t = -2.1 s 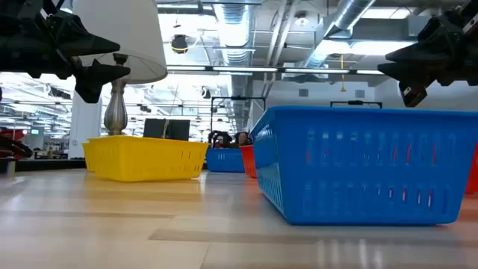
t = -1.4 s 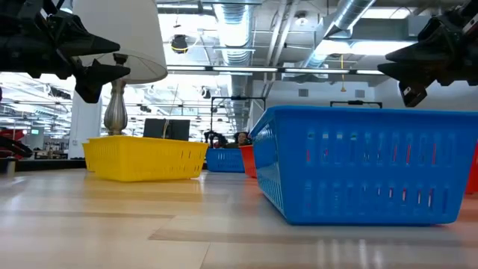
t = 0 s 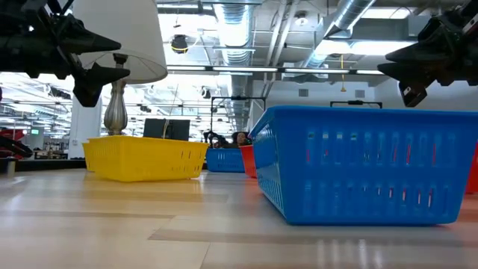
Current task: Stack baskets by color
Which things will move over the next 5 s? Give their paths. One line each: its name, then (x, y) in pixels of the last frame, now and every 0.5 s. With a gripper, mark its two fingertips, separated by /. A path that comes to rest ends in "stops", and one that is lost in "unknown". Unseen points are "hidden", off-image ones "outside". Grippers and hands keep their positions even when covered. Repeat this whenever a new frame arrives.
robot's left gripper: (128, 71)/(119, 47) (126, 75)/(121, 45) (129, 78)/(128, 50) (130, 47)/(124, 19) (136, 14)/outside (155, 4)/outside (151, 21)/outside (146, 33)/(157, 10) (115, 29)/(126, 10) (102, 36)/(115, 17) (122, 38)/(133, 16)
robot's right gripper: (385, 62)/(378, 74) (385, 62)/(377, 74) (385, 59)/(377, 71) (383, 5)/(377, 20) outside (371, 4)/(375, 15) (393, 52)/(406, 58) (380, 60)/(394, 66) (354, 39)/(367, 50) (384, 19)/(394, 35) (379, 16)/(386, 40)

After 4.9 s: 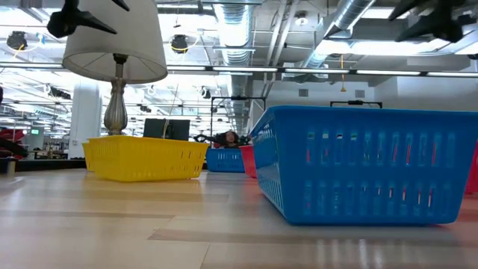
yellow plastic basket: hidden hidden hidden hidden hidden hidden hidden (275, 66) (240, 78) (182, 98) (156, 111)
robot's left gripper: (120, 34)/(131, 13) (121, 37)/(132, 14) (118, 42)/(129, 20) (109, 49)/(120, 28) (107, 51)/(119, 30) (107, 51)/(118, 30) (103, 54)/(115, 34) (101, 55)/(113, 36) (99, 57)/(111, 38) (92, 61)/(105, 44) (93, 61)/(106, 44)
robot's right gripper: (385, 20)/(394, 41) (377, 53)/(386, 68) (384, 100)/(400, 104) (365, 125)/(378, 123) (344, 124)/(356, 122) (342, 153)/(351, 148) (350, 165)/(351, 164) (311, 95)/(311, 95) (225, 61)/(225, 62) (191, 104)/(191, 104) (182, 123)/(181, 122)

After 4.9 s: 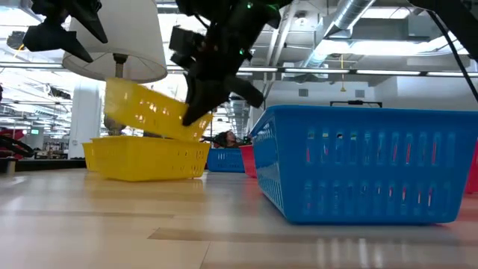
yellow plastic basket: (151, 158) (151, 158) (151, 158) (151, 158) (151, 158) (151, 158) (151, 158) (162, 157) (189, 158) (213, 160) (222, 159)
yellow plastic basket: (156, 111) (155, 111) (151, 152) (151, 152) (151, 152) (151, 152) (151, 152) (162, 151) (189, 153) (213, 156) (222, 156)
robot's left gripper: (93, 61)/(106, 44) (93, 61)/(106, 44) (94, 61)/(107, 44) (95, 62)/(109, 45) (101, 81)/(115, 71) (116, 84)/(131, 73) (112, 68)/(126, 52) (111, 68)/(126, 53) (111, 69)/(125, 54) (110, 69)/(124, 54) (108, 81)/(123, 70)
robot's right gripper: (184, 124)/(184, 123) (185, 125)/(183, 124) (195, 131)/(186, 126) (167, 63)/(165, 58) (200, 36)/(199, 36) (243, 40)/(246, 51) (200, 116)/(212, 123) (190, 140)/(203, 144) (209, 163)/(213, 163) (226, 157)/(227, 157) (214, 119)/(221, 119)

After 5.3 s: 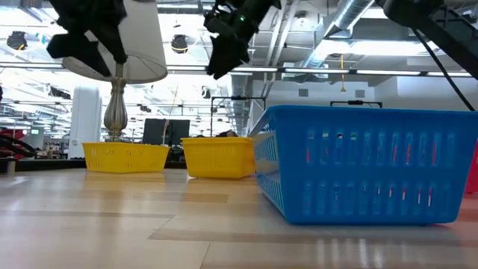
yellow plastic basket: (125, 157) (125, 157) (125, 157) (125, 155) (120, 146) (127, 152) (134, 158) (134, 158) (134, 158) (131, 158) (144, 153)
robot's left gripper: (109, 75)/(123, 61) (95, 86)/(103, 84) (97, 117)/(100, 121) (106, 133)/(113, 139) (115, 165)/(123, 169) (135, 133)/(148, 121) (117, 50)/(131, 28) (117, 6)/outside (116, 4)/outside stops
robot's right gripper: (207, 74)/(214, 79) (205, 56)/(211, 64) (232, 13)/(236, 25) (242, 5)/(245, 18) (246, 7)/(249, 20) (249, 8)/(251, 20) outside/(236, 10) (184, 37)/(176, 44) (177, 113)/(159, 112) (161, 148)/(150, 143) (145, 137)/(144, 136)

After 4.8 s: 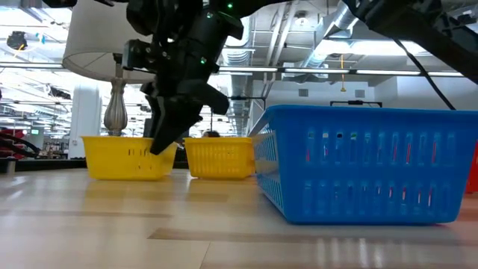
yellow plastic basket: (129, 158) (165, 146) (201, 135) (229, 126) (223, 129) (223, 125) (226, 111) (225, 123) (223, 135) (222, 152) (222, 152)
robot's right gripper: (154, 151)/(150, 148) (153, 71)/(153, 71) (233, 69)/(233, 69) (240, 120)/(240, 120) (236, 119)/(236, 119) (241, 117)/(242, 116) (243, 100)/(244, 100) (243, 113)/(244, 113) (240, 126)/(241, 125) (247, 98)/(249, 100) (270, 114)/(270, 117)

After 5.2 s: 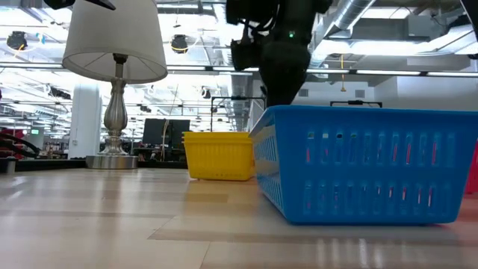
yellow plastic basket: (222, 159) (217, 159) (217, 159) (212, 159) (183, 158) stops
yellow plastic basket: (222, 156) (217, 156) (217, 156) (212, 156) (183, 155) stops
yellow plastic basket: (222, 152) (217, 153) (217, 153) (212, 153) (183, 152) stops
red plastic basket: (436, 167) (436, 167) (436, 167) (436, 167) (436, 167) (436, 167) (436, 167) (436, 167) (436, 163) (398, 124) (361, 85)
robot's right gripper: (267, 129)/(267, 131) (228, 123)/(230, 125) (255, 113)/(258, 116) (248, 153)/(251, 152) (228, 135)/(231, 135) (293, 78)/(293, 81) (387, 75)/(389, 84) (396, 115)/(399, 119) (387, 151)/(392, 150) (397, 131)/(397, 131) (357, 79)/(357, 79)

